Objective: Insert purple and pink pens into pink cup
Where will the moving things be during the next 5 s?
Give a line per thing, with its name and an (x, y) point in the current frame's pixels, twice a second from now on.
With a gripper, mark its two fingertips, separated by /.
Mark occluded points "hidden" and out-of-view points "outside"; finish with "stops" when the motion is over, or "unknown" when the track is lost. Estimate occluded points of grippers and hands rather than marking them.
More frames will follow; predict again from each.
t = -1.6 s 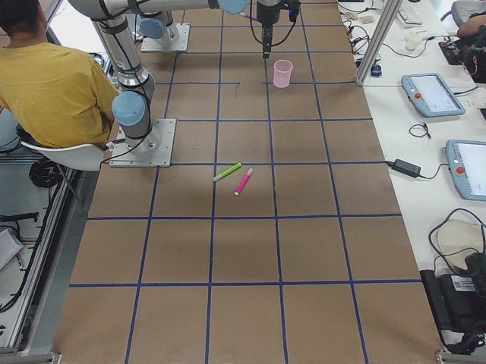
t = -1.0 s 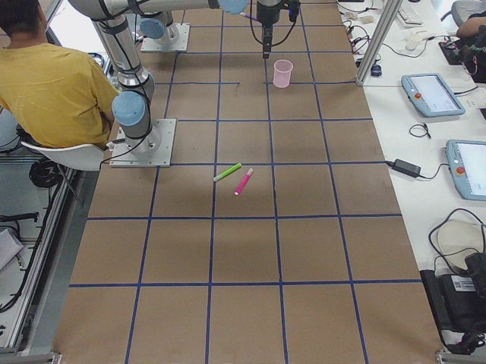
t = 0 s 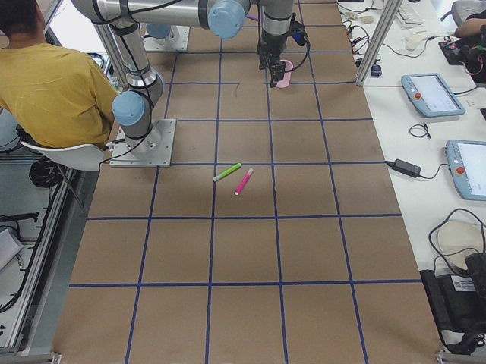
pink pen: (244, 181) (244, 181) (244, 181) (244, 181) (244, 181) (244, 181) (245, 180) (247, 179) (257, 154) (268, 116) (280, 76)
robot's left gripper: outside outside/(255, 3) (263, 6)/(255, 12) (261, 10)/(253, 16) (261, 13)/(253, 19) (260, 16)/(254, 21) (258, 17)/(253, 21) (257, 18)/(255, 20) (259, 15)/(257, 17) (258, 11)/(256, 12) (259, 7)/(258, 8)
robot's right gripper: (263, 67)/(272, 83) (253, 116)/(272, 131) (242, 158)/(263, 168) (237, 175)/(257, 182) (230, 181)/(249, 185) (230, 185)/(248, 188) (237, 187)/(242, 188) (242, 188)/(247, 189) (255, 165)/(259, 166) (268, 113)/(273, 112) (280, 74)/(285, 73)

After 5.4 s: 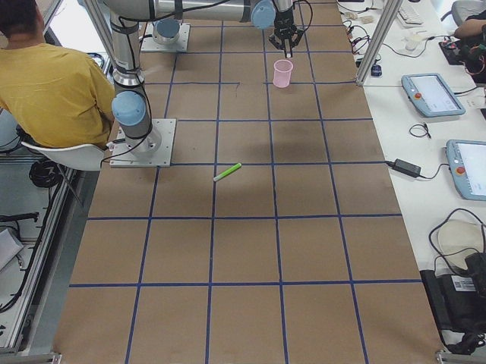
pink pen: (288, 47) (288, 45) (286, 55) (284, 66) (282, 72) stops
purple pen: hidden hidden hidden hidden hidden hidden (292, 23) (292, 31) (291, 43) (292, 48) (289, 52)
robot's left gripper: (260, 7)/(258, 8) (261, 8)/(259, 9) (262, 8)/(260, 9) (267, 7)/(265, 8) (273, 8)/(272, 9) (286, 11)/(285, 11) (301, 18)/(300, 17) (303, 24)/(302, 24) (299, 32)/(298, 32) (299, 37)/(299, 38) (297, 43)/(297, 43)
robot's right gripper: (287, 58)/(291, 57) (282, 58)/(286, 58) (282, 65)/(285, 64) (280, 67)/(288, 67) (282, 56)/(302, 55) (282, 50)/(302, 56) (268, 47)/(277, 59) (267, 45)/(269, 60) stops

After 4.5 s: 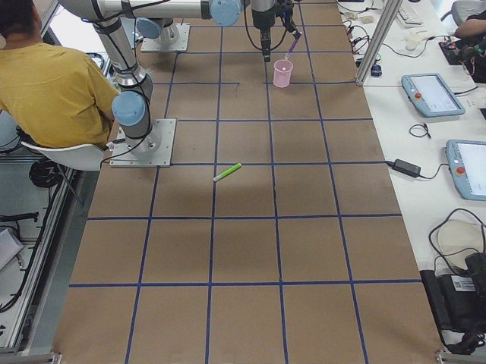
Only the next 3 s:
purple pen: (292, 48) (289, 52) (287, 56) (285, 60) (284, 63) (284, 67) (283, 69)
robot's left gripper: (299, 37)/(299, 38) (297, 43)/(297, 44) (295, 45)/(294, 46) (291, 48)/(291, 49) (293, 41)/(292, 45) (293, 27)/(294, 31) (273, 1)/(272, 8)

